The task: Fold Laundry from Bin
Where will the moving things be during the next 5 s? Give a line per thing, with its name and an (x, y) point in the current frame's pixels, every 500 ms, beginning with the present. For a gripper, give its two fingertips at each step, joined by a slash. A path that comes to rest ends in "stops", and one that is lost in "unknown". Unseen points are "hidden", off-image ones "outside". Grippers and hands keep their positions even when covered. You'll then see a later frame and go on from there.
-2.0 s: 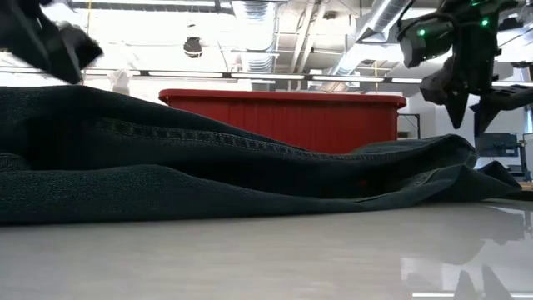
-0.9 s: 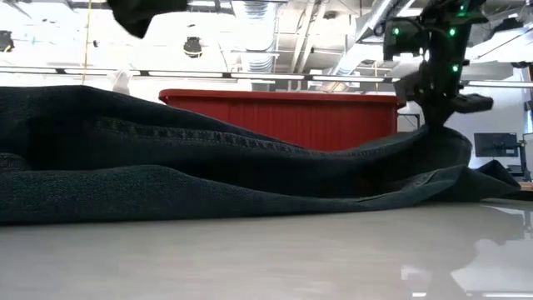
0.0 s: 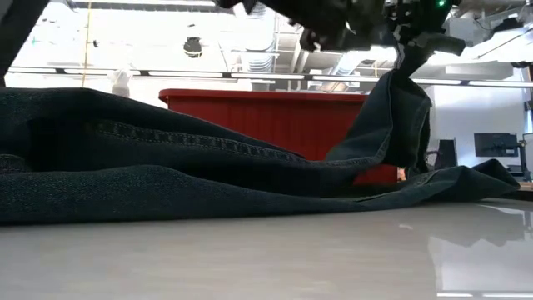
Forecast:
robot's left gripper: (372, 43)/(396, 38) (363, 65)/(387, 60) (364, 69)/(365, 69) (308, 40)/(308, 40) (287, 39)/(287, 39) (291, 36)/(291, 36) (292, 35)/(292, 35) (292, 37)/(292, 37) (292, 36)/(292, 36) (293, 33)/(293, 33) (296, 32)/(296, 32)
robot's right gripper: (394, 85)/(394, 85) (379, 67)/(379, 66) (386, 67)/(384, 66) (430, 94)/(431, 94) (409, 151)/(418, 150) (437, 164)/(435, 160) (453, 193)/(448, 183) (444, 172)/(444, 172) (479, 125)/(483, 123) (469, 124)/(484, 116) (372, 2)/(374, 20)

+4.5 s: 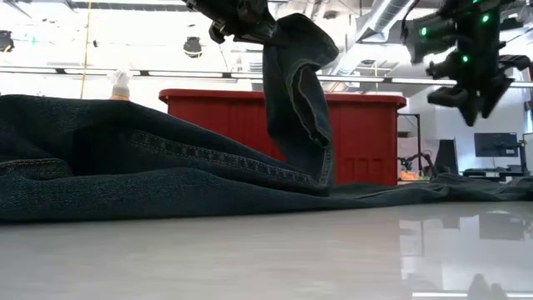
dark blue jeans: (224, 162) (224, 161) (224, 161) (224, 161) (228, 161) (234, 159) (240, 157) (253, 159) (257, 164) (255, 170) (257, 173)
robot's left gripper: (293, 33)/(293, 33) (296, 32)/(296, 32) (298, 30)/(298, 30) (302, 22)/(302, 22) (296, 23)/(302, 19) (271, 39)/(274, 30) (243, 42)/(242, 31) (243, 43)/(243, 33) (246, 40)/(246, 30) (244, 38)/(244, 28) (243, 35)/(243, 25)
robot's right gripper: (469, 124)/(484, 116) (372, 2)/(374, 20) (333, 10)/(336, 19) (324, 34)/(325, 42) (369, 29)/(368, 29) (419, 47)/(417, 45) (443, 64)/(441, 63) (462, 62)/(460, 60) (462, 63)/(460, 62) (446, 92)/(443, 91) (461, 111)/(459, 110)

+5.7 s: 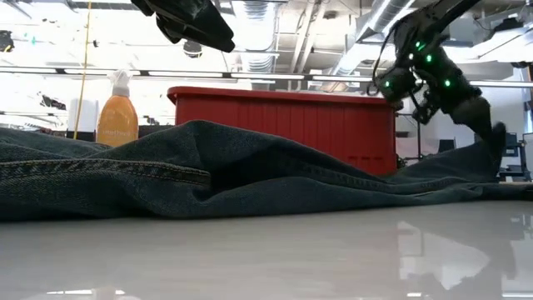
robot's left gripper: (242, 34)/(241, 24) (245, 38)/(246, 30) (245, 40)/(244, 32) (239, 45)/(237, 39) (234, 52)/(232, 47) (235, 54)/(233, 49) (237, 60)/(236, 55) (208, 73)/(203, 66) (96, 125)/(53, 111) outside (77, 159)/(43, 152)
robot's right gripper: (495, 138)/(490, 131) (417, 83)/(438, 85) (367, 76)/(386, 82) (401, 116)/(421, 114) (418, 111)/(435, 102) (437, 147)/(455, 138) (430, 158)/(445, 152) (392, 72)/(409, 73) outside (388, 74)/(384, 91) (341, 198)/(350, 195)

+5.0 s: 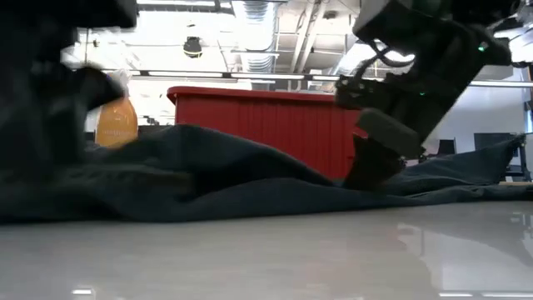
dark blue jeans: (250, 180) (240, 182) (234, 183) (232, 185) (240, 193) (247, 197) (251, 196) stops
robot's left gripper: (77, 159)/(43, 152) outside outside (214, 165)/(208, 161) outside outside outside stops
robot's right gripper: (341, 198)/(350, 195) (360, 122)/(360, 128) (403, 125)/(414, 124) (417, 132)/(431, 126) (426, 139)/(444, 133) (427, 169)/(448, 169) (412, 165)/(430, 173) (440, 132)/(456, 131) (464, 187)/(486, 187) (449, 182)/(450, 183) (449, 133)/(449, 133)

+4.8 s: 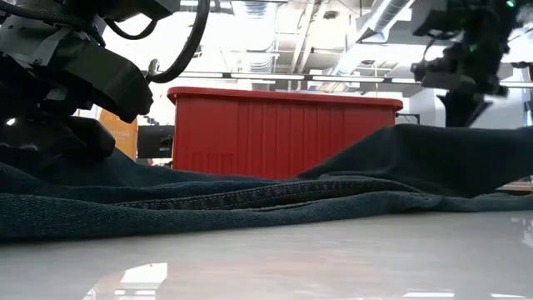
dark blue jeans: (256, 193) (253, 195) (249, 197) (248, 198) (248, 198) (247, 199) (243, 201) stops
robot's right gripper: (448, 139)/(449, 139) (448, 153)/(449, 151) (435, 149)/(447, 140) (455, 188)/(470, 178) (453, 192)/(454, 192) (444, 149)/(444, 149) (457, 149)/(464, 139) (455, 176)/(471, 167) (469, 202)/(481, 195) (462, 195)/(462, 195) (490, 158)/(490, 158)

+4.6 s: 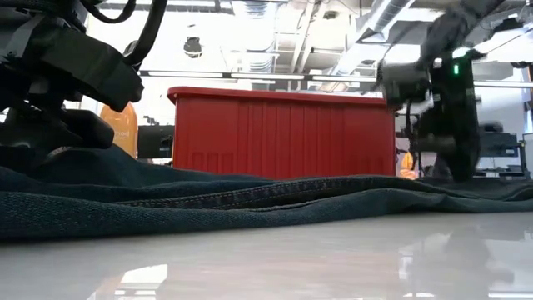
dark blue jeans: (243, 200) (242, 201) (242, 201) (242, 201) (242, 201) (244, 198) (245, 197) (248, 198) (242, 167) (245, 193) (245, 200)
robot's left gripper: outside outside outside outside outside outside (30, 149)/outside (57, 135)/(29, 129) (25, 141)/outside outside outside
robot's right gripper: (463, 182)/(463, 182) (476, 163)/(479, 162) (504, 146)/(492, 144) outside/(524, 163) outside/(518, 192) (525, 150)/(522, 150) outside outside outside outside outside

